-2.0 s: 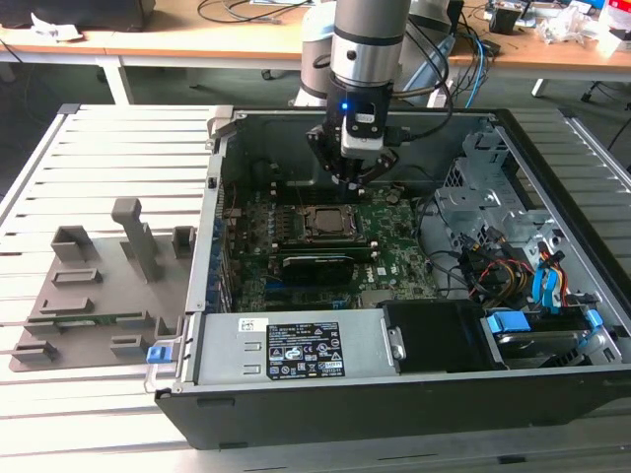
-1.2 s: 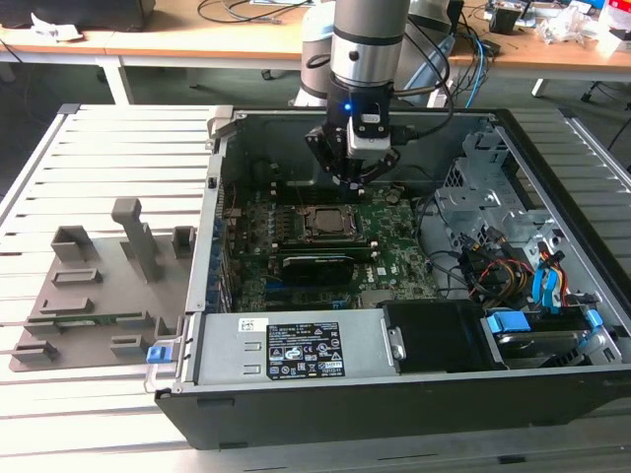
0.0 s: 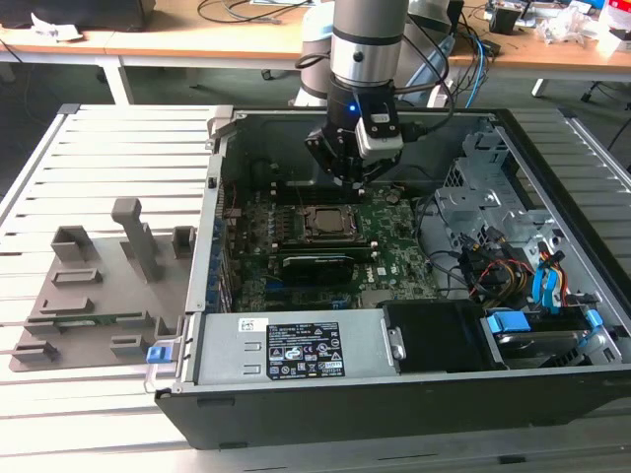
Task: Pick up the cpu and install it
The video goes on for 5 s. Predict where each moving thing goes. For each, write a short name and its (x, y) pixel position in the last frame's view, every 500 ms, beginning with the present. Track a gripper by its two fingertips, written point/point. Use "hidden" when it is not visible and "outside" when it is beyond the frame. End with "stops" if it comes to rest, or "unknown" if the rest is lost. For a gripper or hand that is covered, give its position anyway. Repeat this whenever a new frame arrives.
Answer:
gripper: (346, 205)/(346, 205) (347, 205)/(346, 205) (347, 205)/(347, 205) (348, 204)/(348, 204) (349, 204)/(348, 204) (348, 198)/(347, 198) (348, 198)/(347, 198) (347, 198)/(346, 198) (345, 198)/(345, 198) (346, 193)/(346, 193) (345, 188)/(344, 188)

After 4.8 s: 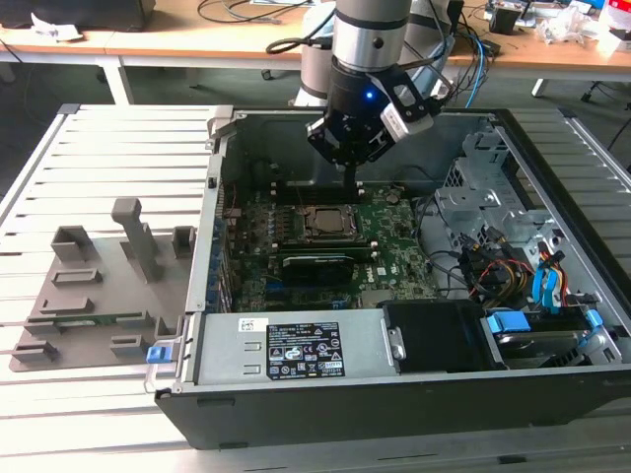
gripper: (347, 189)/(346, 189) (339, 189)/(338, 189) (320, 189)/(320, 189) (313, 189)/(312, 189) (301, 190)/(301, 190) (285, 192)/(285, 192) (284, 186)/(284, 186) (291, 186)/(291, 186) (296, 186)/(295, 186) (298, 186)/(298, 186) (302, 186)/(301, 186)

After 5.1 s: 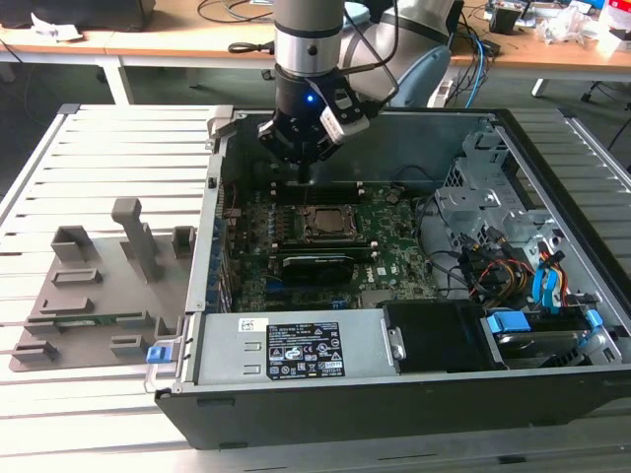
metal CPU socket lever: (307, 193) (323, 197) stops
gripper: (302, 186)/(302, 186) (309, 186)/(308, 186) (313, 186)/(312, 186) (318, 185)/(318, 186) (326, 185)/(326, 185) (333, 185)/(333, 185) (338, 185)/(338, 185) (332, 186)/(331, 186) (328, 186)/(328, 186) (324, 189)/(324, 189) (322, 194)/(322, 194)

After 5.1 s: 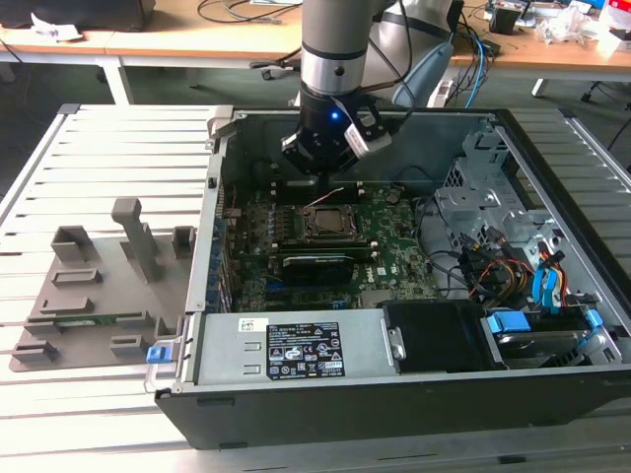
gripper: (322, 195)/(321, 195) (320, 196)/(319, 196) (320, 197)/(319, 197) (319, 198)/(319, 198) (319, 198)/(319, 198) (320, 198)/(320, 198) (321, 200)/(321, 200) (322, 202)/(321, 202) (323, 204)/(322, 204) (326, 206)/(326, 206) (333, 207)/(332, 207)

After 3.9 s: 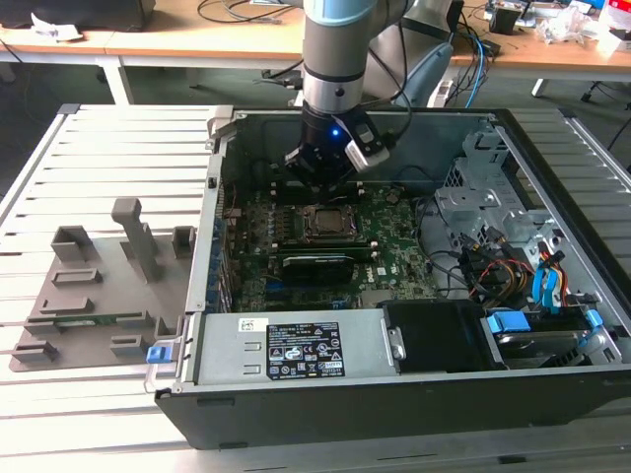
gripper: (323, 204)/(322, 204) (325, 206)/(325, 206) (332, 207)/(331, 207) (336, 207)/(336, 207) (336, 206)/(336, 206) (336, 207)/(336, 207) (338, 203)/(337, 203) (339, 208)/(338, 208) (340, 216)/(340, 216) (342, 225)/(341, 225) (343, 234)/(343, 234)

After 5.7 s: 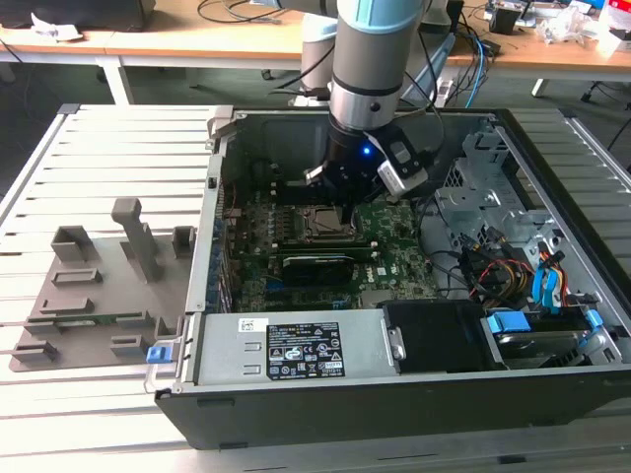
gripper: (344, 224)/(344, 224) (345, 213)/(344, 213) (346, 205)/(345, 205) (347, 195)/(347, 196) (347, 195)/(347, 195) (347, 195)/(347, 195) (347, 195)/(347, 195) (349, 204)/(348, 204) (351, 219)/(351, 219) (349, 225)/(348, 225) (337, 230)/(337, 230)

